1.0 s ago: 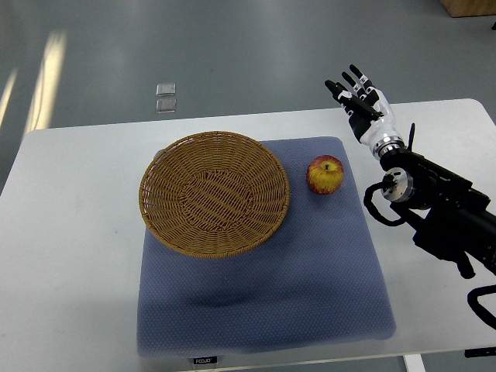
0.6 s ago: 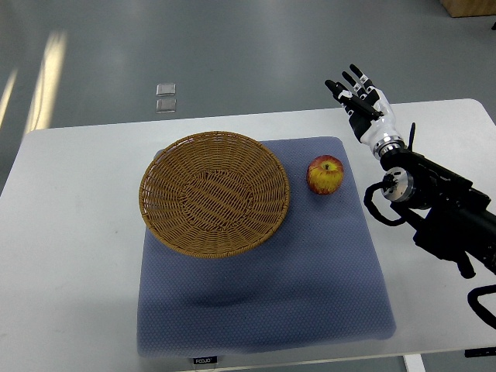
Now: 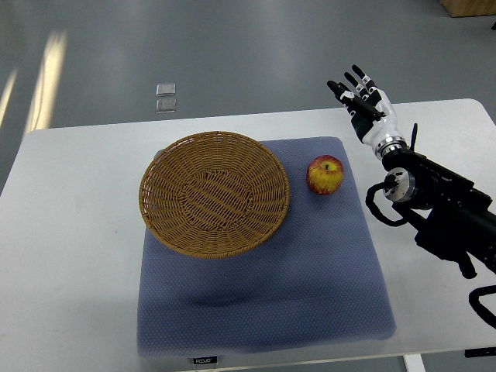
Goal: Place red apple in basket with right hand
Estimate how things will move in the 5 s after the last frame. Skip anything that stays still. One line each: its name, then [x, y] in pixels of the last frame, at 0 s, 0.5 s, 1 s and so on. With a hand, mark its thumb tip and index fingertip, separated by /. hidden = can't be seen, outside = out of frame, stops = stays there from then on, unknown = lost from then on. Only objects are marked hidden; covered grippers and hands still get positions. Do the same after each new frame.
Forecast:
red apple: [325, 174] [325, 174] [325, 174] [325, 174] [325, 175] [326, 176] [326, 177] [331, 176] [290, 175] [239, 175] [221, 194]
white and black robot hand: [329, 83]/[353, 66] [346, 64]/[373, 46] [341, 50]/[363, 14] [312, 104]/[296, 42] [328, 172]/[285, 133] [347, 190]/[301, 158] [343, 194]/[303, 168] [340, 194]/[308, 172] [301, 192]/[268, 173] [252, 191]/[215, 173] [235, 208]/[196, 193]

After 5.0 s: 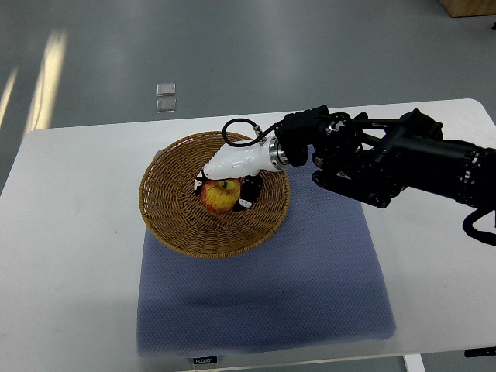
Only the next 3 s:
red apple: [221, 194] [218, 199] [209, 206] stops
white and black robot hand: [235, 208]/[196, 193] [234, 212]/[189, 192] [236, 191]/[188, 166] [244, 128]/[204, 92] [263, 56]/[267, 15] [308, 45]/[330, 12] [323, 63]/[346, 42]

